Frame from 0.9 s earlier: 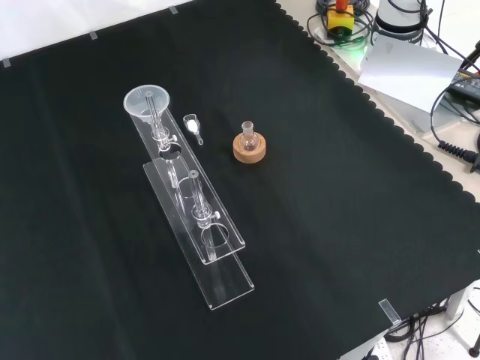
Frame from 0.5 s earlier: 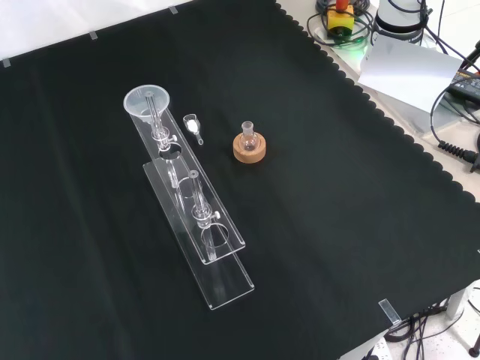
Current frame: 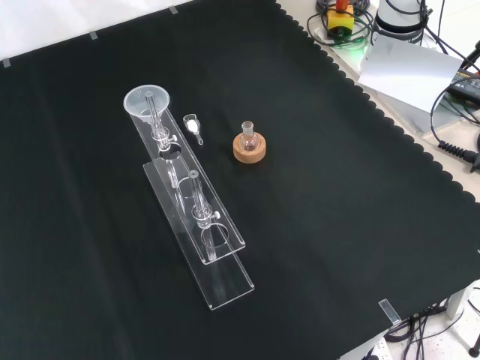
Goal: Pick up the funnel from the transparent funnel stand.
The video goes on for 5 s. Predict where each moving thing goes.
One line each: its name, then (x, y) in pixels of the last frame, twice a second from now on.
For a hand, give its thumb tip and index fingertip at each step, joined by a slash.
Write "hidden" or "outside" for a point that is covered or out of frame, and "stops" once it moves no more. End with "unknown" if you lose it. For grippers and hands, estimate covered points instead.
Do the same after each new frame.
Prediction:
five-fingered robot hand: outside outside outside outside (156, 52)/(95, 44) (158, 61)/(97, 58) (162, 77)/(99, 80) (165, 92)/(101, 102) (170, 97)/(106, 108) (175, 102)/(111, 114) (173, 100)/(108, 111)

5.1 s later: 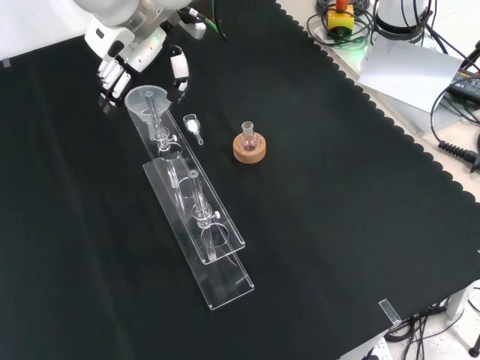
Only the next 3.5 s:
translucent plastic funnel: (148, 107) (148, 107) (149, 107) (149, 107) (149, 107) (151, 106) (152, 96) (147, 71)
five-fingered robot hand: (173, 100)/(107, 110) (179, 97)/(112, 107) (183, 99)/(117, 111) (184, 106)/(118, 117) (181, 109)/(117, 119) (180, 109)/(122, 121) (179, 101)/(123, 108) (176, 76)/(115, 79)

